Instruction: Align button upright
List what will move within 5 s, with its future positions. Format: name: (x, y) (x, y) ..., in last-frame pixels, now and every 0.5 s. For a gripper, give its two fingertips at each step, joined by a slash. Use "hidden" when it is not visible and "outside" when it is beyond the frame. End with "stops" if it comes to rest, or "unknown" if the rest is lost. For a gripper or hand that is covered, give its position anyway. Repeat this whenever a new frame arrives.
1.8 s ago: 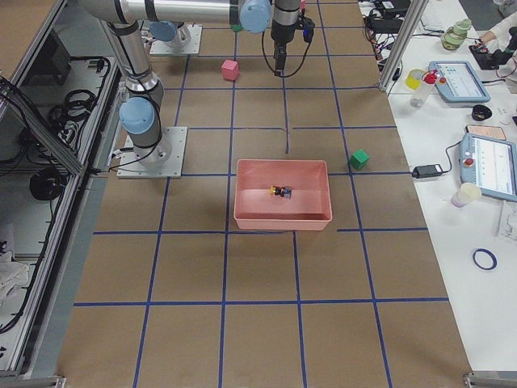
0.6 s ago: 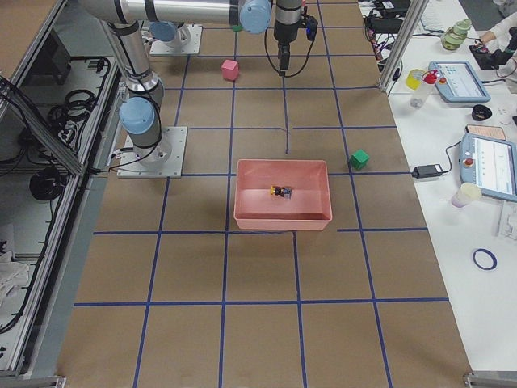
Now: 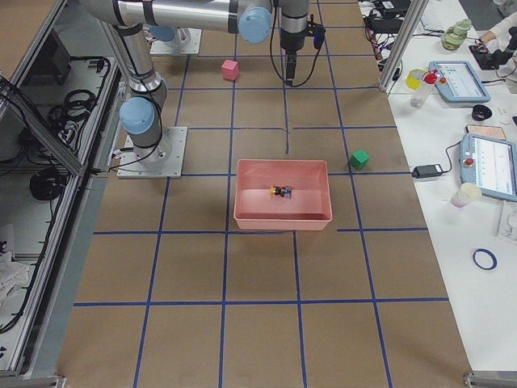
yellow-capped black push button: (281, 192) (281, 192) (281, 192) (281, 192) (282, 193) (282, 194) (286, 182) (290, 169) (295, 145) (302, 114) (309, 83)
robot's right gripper: (289, 68)/(289, 84) (292, 104)/(293, 124) (283, 160)/(284, 183) (276, 177)/(274, 198) (278, 185)/(275, 206) (279, 190)/(277, 208) (280, 192)/(279, 201) (281, 173)/(280, 182) (296, 135)/(295, 143) (308, 98)/(306, 105) (309, 66)/(308, 74)

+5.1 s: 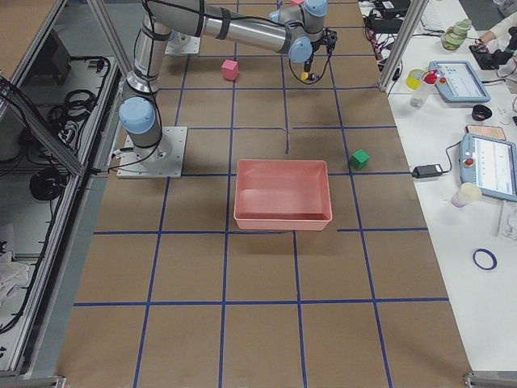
yellow-capped black push button: (310, 77) (295, 78) stops
robot's left gripper: outside outside outside (275, 3)/(277, 13) (274, 17)/(276, 28) (278, 38)/(280, 49) (285, 55)/(287, 66) (284, 63)/(286, 75) (275, 63)/(275, 74) (274, 66)/(274, 77) (283, 72)/(283, 83)
robot's right gripper: (309, 61)/(307, 71) (308, 75)/(305, 90) (308, 101)/(309, 117) (303, 109)/(305, 125) (295, 93)/(297, 110) (287, 84)/(286, 101) (278, 60)/(275, 78) (274, 53)/(272, 71) (273, 57)/(270, 75) stops

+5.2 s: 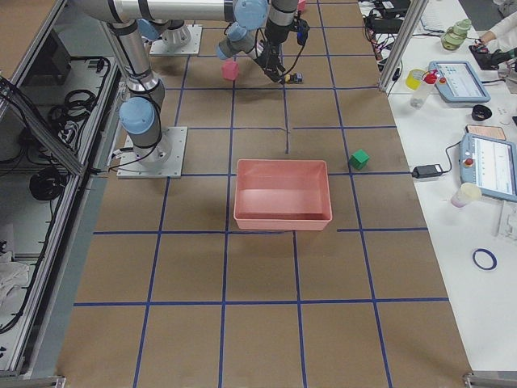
yellow-capped black push button: (293, 78) (294, 78) (294, 78) (296, 73) (299, 68) (301, 63) (294, 68) (287, 73) (284, 77) stops
robot's left gripper: (286, 70)/(286, 82) (289, 69)/(289, 79) (289, 72)/(289, 80) (290, 74)/(290, 80) (293, 70)/(293, 76) (296, 60)/(297, 66) (289, 54)/(291, 59) (282, 66)/(287, 70) (282, 72)/(289, 74) stops

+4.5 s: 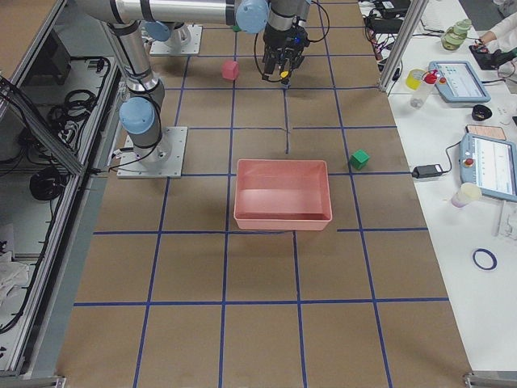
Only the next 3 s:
robot's left gripper: (282, 74)/(289, 76) (280, 70)/(294, 74) (284, 50)/(298, 54) (274, 11)/(282, 19) outside outside outside
robot's right gripper: (265, 63)/(265, 79) (265, 64)/(264, 80) (268, 62)/(268, 78) (285, 63)/(285, 79) (294, 65)/(294, 81) stops

